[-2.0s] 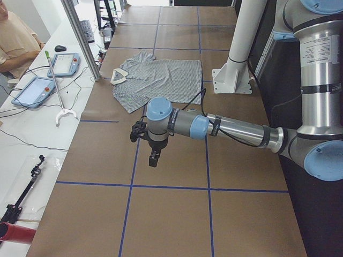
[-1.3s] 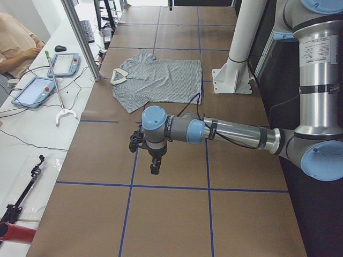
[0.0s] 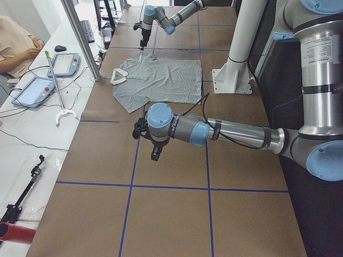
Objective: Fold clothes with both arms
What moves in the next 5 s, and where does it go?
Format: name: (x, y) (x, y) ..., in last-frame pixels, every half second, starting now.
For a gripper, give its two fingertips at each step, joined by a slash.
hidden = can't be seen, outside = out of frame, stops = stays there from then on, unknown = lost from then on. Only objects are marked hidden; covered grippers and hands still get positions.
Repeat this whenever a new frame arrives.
robot's left gripper: (157, 157)/(163, 140) (157, 156)/(164, 139) (156, 155)/(163, 138) (156, 154)/(163, 137) (156, 154)/(163, 137) (155, 152)/(162, 136) (147, 137)/(154, 121) (139, 109)/(144, 96) (138, 104)/(140, 93) (132, 112)/(133, 104) (130, 114)/(131, 109)
robot's right gripper: (143, 51)/(146, 48) (142, 54)/(144, 51) (143, 53)/(143, 53) (142, 55)/(142, 55) (137, 64)/(137, 64) (131, 65)/(131, 65) (127, 65)/(130, 63) (135, 61)/(140, 57) (147, 50)/(152, 47) (152, 46)/(156, 43) (152, 46)/(156, 43)

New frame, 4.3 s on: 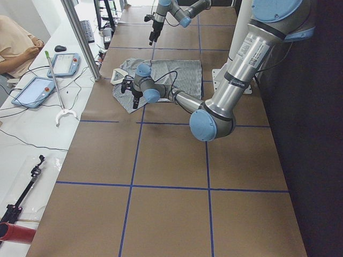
robot's left gripper: (135, 109)/(136, 99) (130, 114)/(131, 108) (130, 115)/(131, 109) (131, 115)/(131, 110) (131, 111)/(131, 110) (130, 102)/(130, 102) (134, 92)/(134, 92) (133, 94)/(133, 94) (133, 94)/(133, 94) (134, 89)/(134, 84) (142, 84)/(143, 75)

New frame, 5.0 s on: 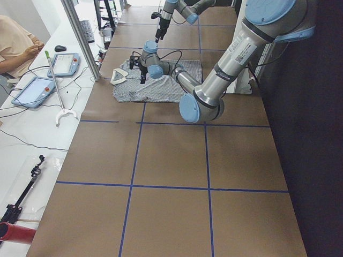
robot's left gripper: (142, 84)/(143, 74) (149, 85)/(150, 75) (151, 88)/(151, 78) (151, 90)/(152, 79) (151, 90)/(152, 79) (151, 91)/(152, 80) (151, 91)/(152, 80) (160, 88)/(159, 77) (177, 91)/(177, 81) (187, 95)/(185, 85) (192, 98)/(189, 88)
robot's right gripper: (157, 44)/(162, 41) (177, 54)/(183, 51) (196, 61)/(200, 57) (198, 62)/(202, 59) (199, 63)/(202, 60) (200, 62)/(201, 62) (201, 62)/(201, 62) stops

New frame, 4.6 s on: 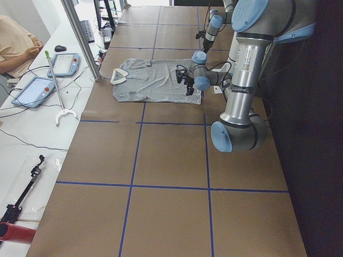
robot's left gripper: (187, 95)/(185, 85) (193, 99)/(190, 89) (199, 105)/(196, 96) (201, 106)/(198, 99) (200, 105)/(199, 103) (200, 102)/(200, 102) (203, 95)/(203, 94) (209, 87)/(209, 87) (205, 84)/(205, 84) (192, 83)/(192, 83) (181, 84)/(181, 84)
robot's right gripper: (202, 60)/(202, 60) (202, 60)/(202, 60) (202, 60)/(202, 60) (202, 60)/(202, 60) (202, 60)/(202, 60) (202, 60)/(202, 60) (205, 57)/(205, 57) (209, 53)/(209, 53) (205, 51)/(205, 51) (199, 54)/(199, 54) (191, 54)/(191, 54)

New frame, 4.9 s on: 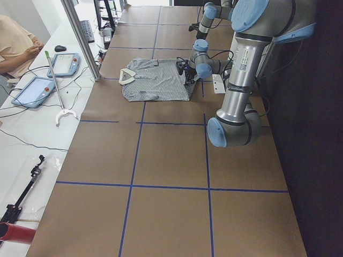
striped polo shirt: (160, 79) (155, 79) (151, 78) (147, 78) stops
robot's left gripper: (186, 84)/(186, 84) (167, 84)/(167, 84) (149, 87)/(149, 86) (136, 86)/(136, 86) (132, 92)/(132, 91) (129, 96)/(129, 96) (130, 98)/(130, 98) (131, 99)/(131, 96) (132, 96)/(132, 89) (133, 93)/(133, 87) (133, 91)/(133, 84)
robot's right gripper: (195, 54)/(195, 54) (178, 54)/(178, 54) (161, 50)/(161, 50) (146, 49)/(146, 49) (139, 52)/(139, 52) (139, 55)/(139, 55) (138, 55)/(138, 55) (137, 55)/(137, 55) (136, 55)/(136, 55) (136, 55)/(136, 55) (137, 57)/(138, 56)

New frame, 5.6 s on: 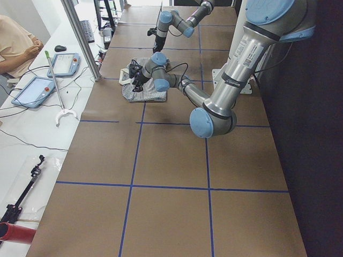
striped polo shirt: (145, 80) (145, 80) (145, 80) (145, 80) (145, 80) (153, 76) (160, 73) (170, 70) (183, 68) (188, 67) (189, 67)
robot's left gripper: (134, 92)/(134, 85) (134, 92)/(134, 86) (134, 92)/(133, 85) (134, 92)/(133, 86) (134, 94)/(134, 87) (134, 93)/(134, 86) (134, 93)/(134, 86) (135, 91)/(134, 85) (144, 82)/(144, 75) (167, 81)/(165, 74) (183, 88)/(181, 81)
robot's right gripper: (156, 58)/(157, 57) (167, 60)/(169, 58) (169, 62)/(171, 60) (168, 62)/(170, 60) (168, 61)/(169, 60) (168, 60)/(168, 60) (179, 52)/(179, 52) (202, 53)/(202, 53) (220, 53)/(220, 53) (208, 51)/(211, 47) (192, 45)/(198, 42)

